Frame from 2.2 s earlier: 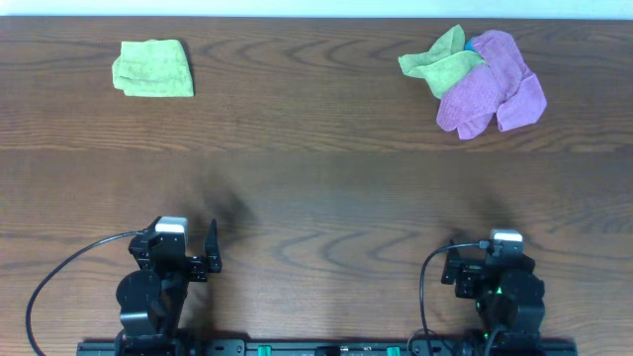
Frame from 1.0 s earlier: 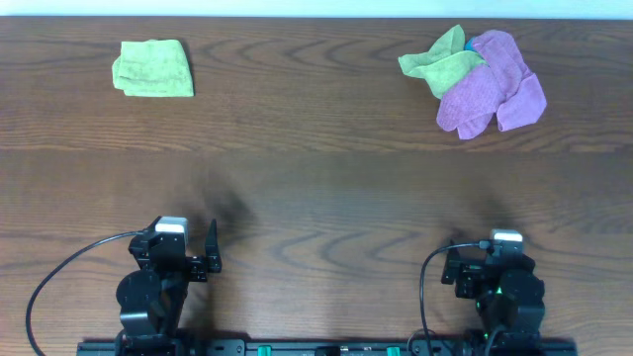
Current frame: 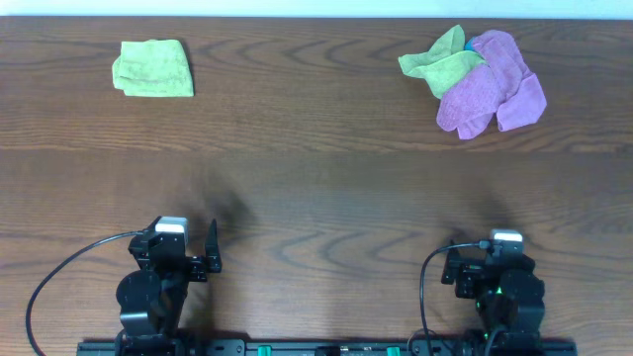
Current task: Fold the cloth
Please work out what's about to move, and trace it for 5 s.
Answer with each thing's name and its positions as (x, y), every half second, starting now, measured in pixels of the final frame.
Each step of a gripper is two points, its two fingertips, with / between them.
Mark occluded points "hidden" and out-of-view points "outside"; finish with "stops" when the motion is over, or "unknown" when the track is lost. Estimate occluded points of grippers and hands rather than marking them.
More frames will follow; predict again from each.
purple cloth with white tag: (507, 80) (507, 80) (507, 80) (507, 80) (507, 80) (507, 80) (507, 80) (506, 78) (499, 87) (465, 141) (415, 220)
robot's right gripper: (452, 242)/(504, 246) (469, 201)/(523, 214) (520, 91)/(572, 114) (518, 67)/(561, 88) (503, 80)/(538, 100) (505, 87)/(530, 102) (502, 99)/(522, 111) (514, 99)/(514, 99) (493, 74)/(493, 74) (443, 131)/(443, 131) (415, 203)/(415, 203)

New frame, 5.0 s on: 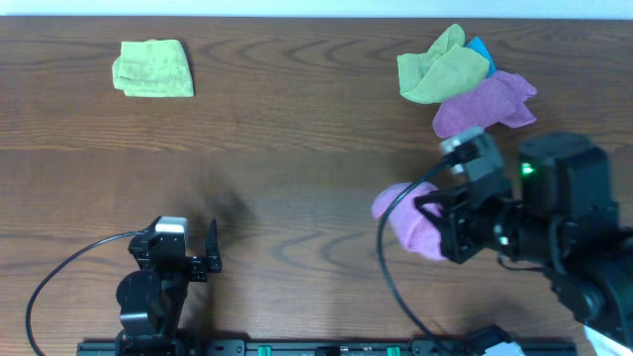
purple cloth with white tag: (415, 220) (313, 225) (314, 179) (315, 147) (315, 147) (315, 147) (315, 147) (315, 147) (317, 149) (331, 158) (350, 163)
robot's left gripper: (165, 219)/(213, 223) (165, 219)/(213, 223) (165, 219)/(213, 223) (164, 219)/(213, 223) (166, 220)/(213, 221) (185, 224)/(221, 220) stops
robot's right gripper: (415, 203)/(415, 203) (337, 204)/(337, 204) (322, 123)/(332, 118) (348, 102)/(398, 85) (330, 172)/(372, 168) (326, 190)/(362, 196) (319, 189)/(351, 197) (314, 184)/(337, 190) (325, 190)/(325, 190) (364, 199)/(364, 199) (404, 201)/(404, 201)

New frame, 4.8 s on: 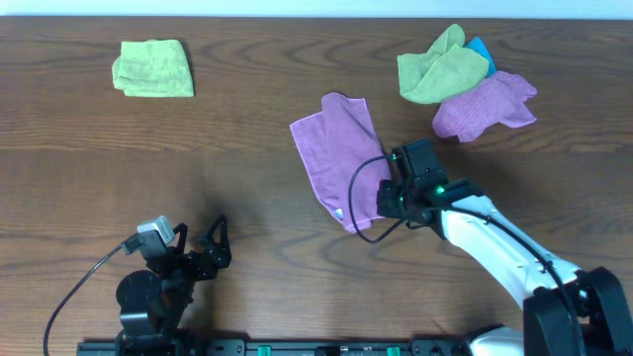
purple cloth with white tag: (343, 160) (359, 166) (359, 166) (359, 166) (359, 166) (359, 166) (359, 166) (359, 166) (360, 166) (360, 165) (351, 165)
robot's left gripper: (187, 225)/(221, 220) (187, 225)/(221, 220) (196, 227)/(230, 225) (227, 216)/(264, 208) (276, 215)/(307, 190) (315, 217)/(343, 191) (326, 230)/(356, 203) (326, 232)/(357, 205) (332, 231)/(360, 204) (354, 220)/(355, 219) (317, 206)/(317, 205)
robot's right gripper: (387, 199)/(389, 200) (416, 199)/(440, 202) (410, 188)/(446, 192) (405, 187)/(440, 191) (401, 189)/(436, 192) (401, 189)/(435, 192) (400, 186)/(434, 189) (400, 182)/(432, 186) (399, 181)/(432, 184) (399, 181)/(432, 184) (400, 193)/(433, 196)

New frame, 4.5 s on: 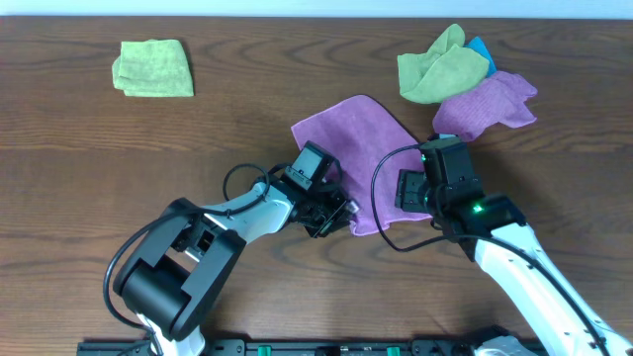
purple cloth with white tag: (360, 165) (351, 165) (343, 165) (334, 167) (332, 169) (332, 170) (332, 181) (332, 199) (333, 199) (334, 179) (334, 171)
robot's left gripper: (354, 220)/(355, 219) (317, 206)/(317, 205) (285, 204)/(286, 203) (274, 210)/(275, 209) (273, 213)/(274, 213) (276, 209)/(276, 208) (274, 226)/(275, 226) (270, 244)/(271, 244) (269, 242)/(270, 242) (274, 199)/(275, 199) (273, 174)/(273, 173)
robot's right gripper: (399, 181)/(432, 184) (400, 193)/(433, 196) (397, 203)/(428, 207) (390, 218)/(419, 224) (378, 215)/(404, 223) (387, 217)/(387, 217) (394, 224)/(394, 224) (387, 245)/(387, 245) (390, 233)/(390, 233) (392, 194)/(392, 194) (395, 168)/(395, 168)

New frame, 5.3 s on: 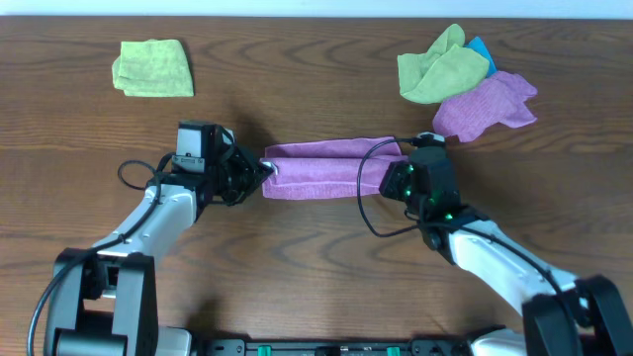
robot's left gripper: (271, 170)/(271, 170) (270, 163)/(271, 163) (274, 160)/(274, 160) (271, 158)/(274, 153) (264, 160)/(275, 144) (271, 155)/(278, 143) (284, 164)/(284, 163) (273, 169)/(274, 168) stops
robot's right gripper: (391, 165)/(391, 165) (386, 153)/(386, 153) (385, 153)/(385, 153) (380, 148)/(395, 151) (382, 142)/(402, 145) (390, 155)/(411, 164) (376, 160)/(398, 174) (381, 167)/(403, 184) (387, 173)/(411, 191) (385, 165)/(407, 182) (384, 164)/(406, 180)

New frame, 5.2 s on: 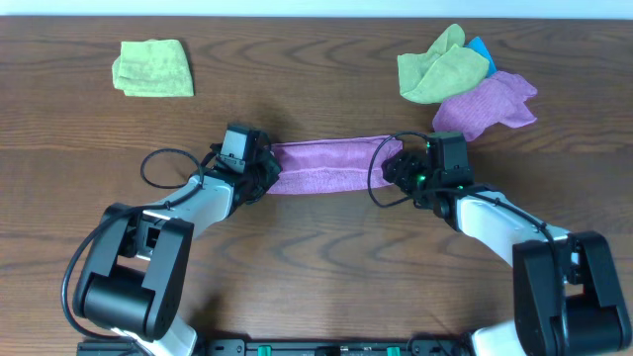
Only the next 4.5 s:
purple cloth with white tag: (331, 165) (331, 164) (322, 165) (310, 165) (303, 163) (300, 164) (296, 166) (292, 166) (287, 166) (283, 169)
robot's left gripper: (276, 171)/(277, 170) (276, 171)/(277, 170) (276, 171)/(277, 170) (276, 171)/(277, 170) (278, 173)/(279, 172) (279, 174)/(279, 173) (267, 172)/(268, 171) (249, 175)/(249, 174) (231, 174)/(231, 173) (219, 172)/(219, 172)
robot's right gripper: (384, 164)/(406, 180) (389, 165)/(394, 169) (368, 149)/(368, 149) (321, 164)/(321, 164) (310, 146)/(310, 146) (292, 158)/(292, 158) (290, 160)/(290, 160) (281, 162)/(281, 162) (273, 155)/(273, 155) (262, 166)/(264, 166)

